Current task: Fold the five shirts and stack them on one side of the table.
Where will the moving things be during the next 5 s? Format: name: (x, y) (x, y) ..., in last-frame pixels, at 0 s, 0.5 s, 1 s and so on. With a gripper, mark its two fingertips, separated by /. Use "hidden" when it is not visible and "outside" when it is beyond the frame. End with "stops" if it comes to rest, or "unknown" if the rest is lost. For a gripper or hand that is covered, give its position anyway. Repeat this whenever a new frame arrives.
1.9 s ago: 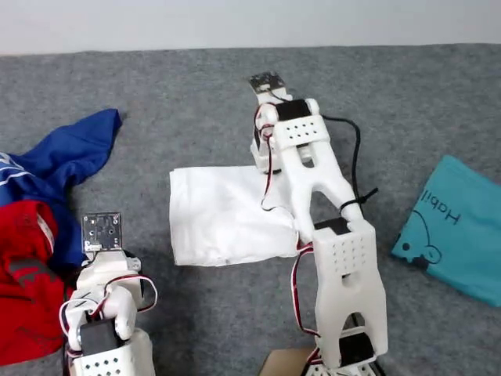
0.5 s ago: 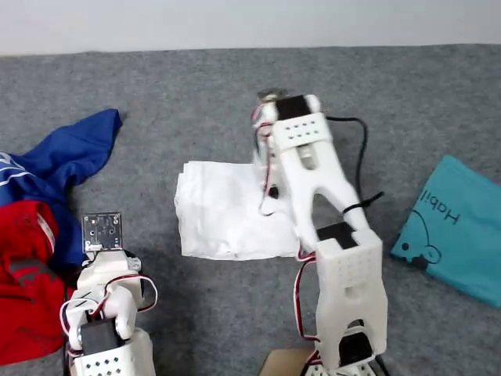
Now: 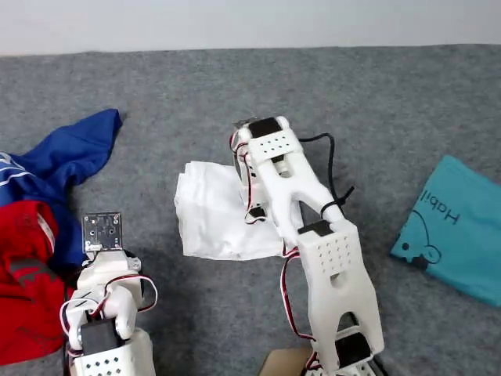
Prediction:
white shirt: (240, 210) (262, 195) (284, 181) (297, 172) (295, 170) (293, 168) (292, 168) (291, 171) (290, 175) stops
right gripper: (257, 215)/(265, 211) (290, 191)/(298, 187) (323, 168)/(330, 163) (333, 161)/(339, 156) (307, 179)/(314, 175) (282, 198)/(290, 193) (267, 209)/(275, 204) (269, 209)/(276, 204) (270, 209)/(277, 204) (273, 196)/(280, 192) (276, 183)/(283, 179)

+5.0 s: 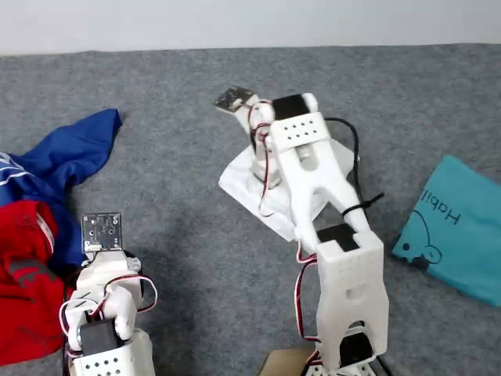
right gripper: (276, 183)/(283, 179) (296, 215)/(303, 211) (298, 225)/(305, 220) (278, 196)/(286, 190) (229, 188)/(236, 182) (236, 192)/(243, 186) (238, 178)/(245, 172) (241, 177)/(248, 172) (255, 170)/(264, 165) (285, 143)/(299, 141) (284, 150)/(307, 154)

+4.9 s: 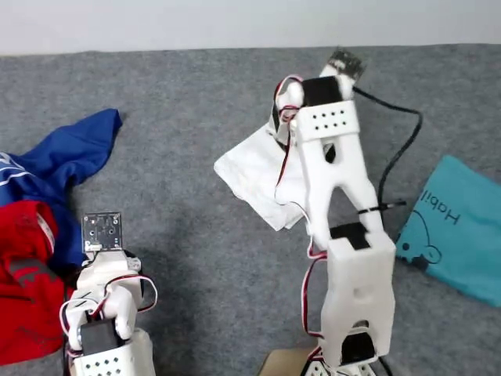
white shirt: (286, 167) (286, 167) (287, 165) (289, 163) (341, 174) (406, 189) (445, 193) (459, 198) (462, 210) (465, 222) (467, 230)
right gripper: (283, 149)/(307, 152) (285, 157)/(310, 161) (301, 153)/(317, 157) (316, 150)/(324, 153) (365, 155)/(371, 158) (422, 163)/(429, 166) (459, 167)/(466, 170) (475, 171)/(482, 176) (481, 181)/(489, 188) (487, 190)/(496, 200) (465, 206)/(484, 215)

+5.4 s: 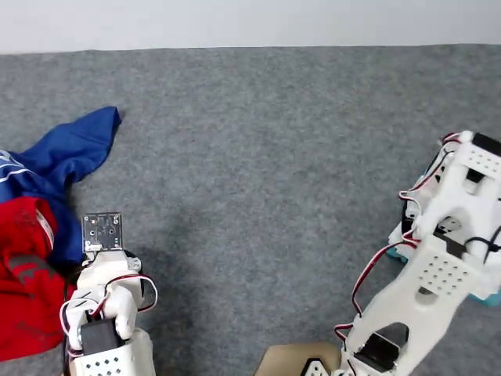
left gripper: (135, 258)/(132, 262) (135, 258)/(132, 262) (135, 258)/(132, 262) (135, 258)/(132, 262) (135, 258)/(132, 262) (135, 258)/(132, 262) (128, 252)/(124, 256) (97, 239)/(88, 244) (92, 251)/(49, 252) (83, 257)/(33, 257) (67, 258)/(27, 258)
right gripper: (407, 238)/(440, 237) (427, 208)/(454, 219) (466, 228)/(480, 241) (492, 238)/(499, 252) (492, 218)/(499, 226) (423, 219)/(432, 221) (404, 238)/(411, 240) stops

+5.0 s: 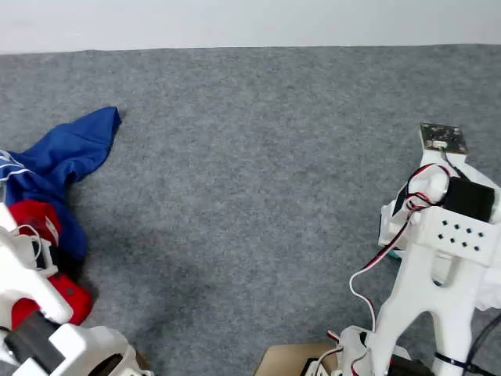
red shirt: (33, 280) (30, 274) (65, 220) (197, 133) (204, 207) (194, 207) (194, 207) (203, 196) (214, 183) (214, 179) (203, 188)
left gripper: (67, 258)/(27, 258) (30, 251)/(23, 251) (40, 152)/(34, 154) (157, 76)/(144, 76) (189, 166)/(155, 164) (133, 218)/(87, 221) (76, 221)/(38, 228) (69, 222)/(31, 229) stops
right gripper: (404, 238)/(411, 240) (404, 238)/(411, 240) (404, 238)/(411, 240) (404, 238)/(411, 240) (391, 236)/(399, 237) (322, 223)/(337, 221) (241, 196)/(262, 188) (239, 169)/(255, 161) (249, 142)/(259, 136) (234, 136)/(240, 131) (198, 170)/(203, 164)

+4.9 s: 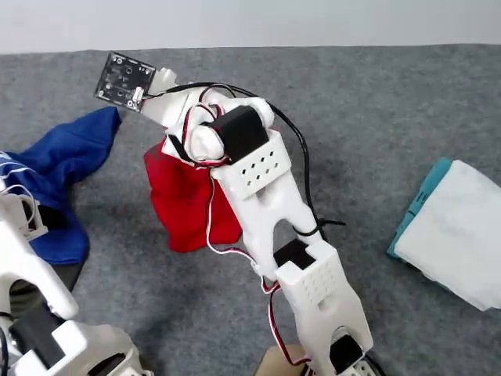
red shirt: (202, 186) (205, 192) (210, 201) (214, 204) (216, 201) (219, 195) (243, 175) (254, 176) (256, 177) (256, 177) (241, 168)
left gripper: (69, 222)/(31, 229) (59, 205)/(21, 216) (57, 198)/(18, 210) (58, 197)/(19, 208) (64, 195)/(25, 205) (75, 192)/(34, 200) (110, 189)/(67, 195) (207, 195)/(168, 186) (241, 204)/(215, 196) (255, 214)/(245, 210) (212, 173)/(205, 170)
right gripper: (193, 158)/(197, 152) (218, 219)/(224, 211) (235, 226)/(247, 215) (206, 217)/(220, 202) (196, 193)/(207, 180) (215, 151)/(222, 144) (299, 94)/(306, 90) (349, 93)/(355, 91) (356, 96)/(362, 94) (356, 96)/(362, 94) (357, 106)/(363, 104)

